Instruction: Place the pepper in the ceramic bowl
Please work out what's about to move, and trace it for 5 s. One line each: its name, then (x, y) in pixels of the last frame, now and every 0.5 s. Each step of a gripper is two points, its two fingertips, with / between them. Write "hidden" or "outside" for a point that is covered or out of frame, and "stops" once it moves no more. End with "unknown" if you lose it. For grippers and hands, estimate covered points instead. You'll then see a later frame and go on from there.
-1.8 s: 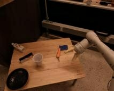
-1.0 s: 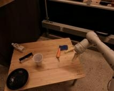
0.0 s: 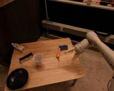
robot's right gripper: (71, 61)/(64, 54) (72, 58)/(65, 51) (72, 53)/(66, 46) (68, 50)/(60, 45) (64, 49)/(55, 46) (62, 51)/(53, 48) (62, 52)/(54, 49) (63, 53)/(55, 51) (62, 53)/(54, 51) (61, 53)/(53, 51) (60, 54)/(53, 52)

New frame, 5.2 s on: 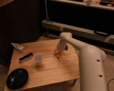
orange pepper: (58, 53) (58, 53) (58, 52) (52, 49) (42, 53) (31, 62) (23, 70) (24, 68) (25, 64) (26, 62) (24, 62)
robot's right gripper: (60, 54)/(53, 52) (58, 54)/(55, 53) (58, 52)/(55, 52) (52, 48)/(49, 47) (42, 52)/(38, 52) (32, 60)/(28, 62) (22, 69)/(17, 71) (25, 65)/(21, 67) (27, 62)/(24, 63) (27, 62)/(24, 63) (24, 61)/(20, 62)

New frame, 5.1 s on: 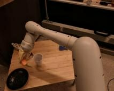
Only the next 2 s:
orange pepper: (24, 62) (21, 65) (19, 71) (19, 73) (19, 76)
robot's right gripper: (24, 61)/(20, 62) (21, 63)/(17, 64) (18, 69)/(14, 71) (18, 74)/(14, 75) (22, 74)/(9, 77)

